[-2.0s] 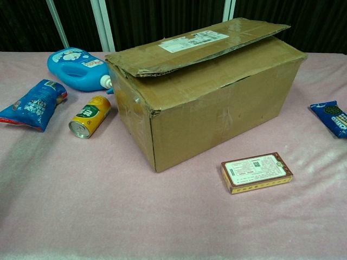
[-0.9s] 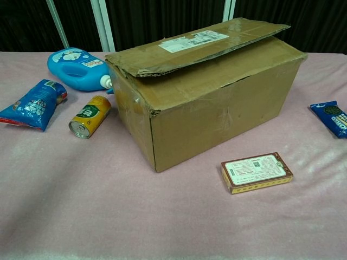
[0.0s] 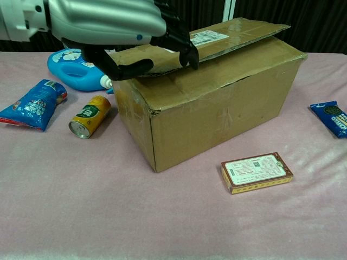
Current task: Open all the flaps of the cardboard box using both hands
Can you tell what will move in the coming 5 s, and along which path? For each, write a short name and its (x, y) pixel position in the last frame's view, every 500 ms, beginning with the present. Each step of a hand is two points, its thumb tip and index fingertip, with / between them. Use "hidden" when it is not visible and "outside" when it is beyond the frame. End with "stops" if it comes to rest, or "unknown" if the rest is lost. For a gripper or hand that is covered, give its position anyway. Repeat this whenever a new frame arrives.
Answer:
left robot hand: (151, 63)/(195, 67) (177, 74)/(192, 88) (173, 23)/(189, 41) outside outside outside outside outside outside outside outside
right robot hand: outside outside outside outside outside outside outside outside (204, 12)/(185, 25) (191, 25)/(175, 38) (188, 32)/(175, 45)

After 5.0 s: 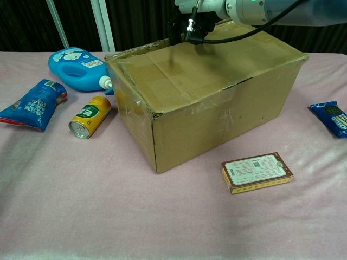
right robot hand: (188, 32)/(175, 45) (185, 37)/(173, 50) (182, 39)/(171, 50) (185, 26)/(176, 38) (192, 5)/(182, 15) outside outside outside outside outside outside

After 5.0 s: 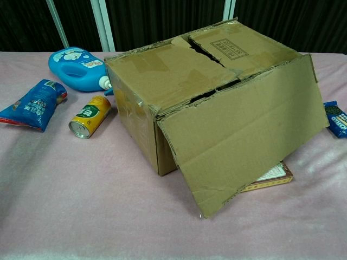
left robot hand: outside outside (76, 11)/(91, 2) (165, 19)/(180, 9) (212, 46)/(222, 58) (209, 41)/(218, 53) (204, 25)/(213, 36) (187, 4)/(200, 8) outside outside (91, 4)/(106, 12)

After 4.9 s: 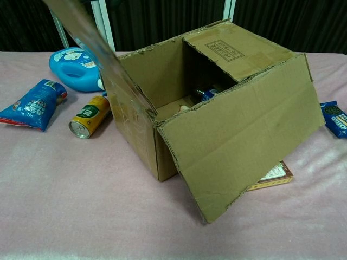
brown cardboard box: (200, 99) (200, 99) (200, 99) (200, 99) (200, 99) (200, 99) (200, 99) (201, 100) (201, 100) (208, 98) (211, 96)
left robot hand: (98, 1)/(114, 5) (64, 19)/(76, 38) outside outside outside outside outside outside outside outside outside
right robot hand: outside outside outside outside (262, 1)/(237, 13) (220, 36)/(216, 54) (206, 63)/(213, 82) (214, 72)/(223, 90) (210, 74)/(220, 93) (219, 73)/(228, 91) (230, 55)/(239, 73)

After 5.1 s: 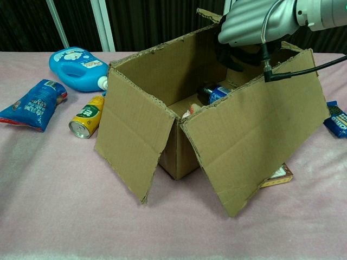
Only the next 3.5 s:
right robot hand: (232, 51)/(241, 69) (247, 27)/(256, 47) (259, 22)/(267, 38) (272, 16)/(275, 26) (297, 14)/(286, 16) outside outside outside

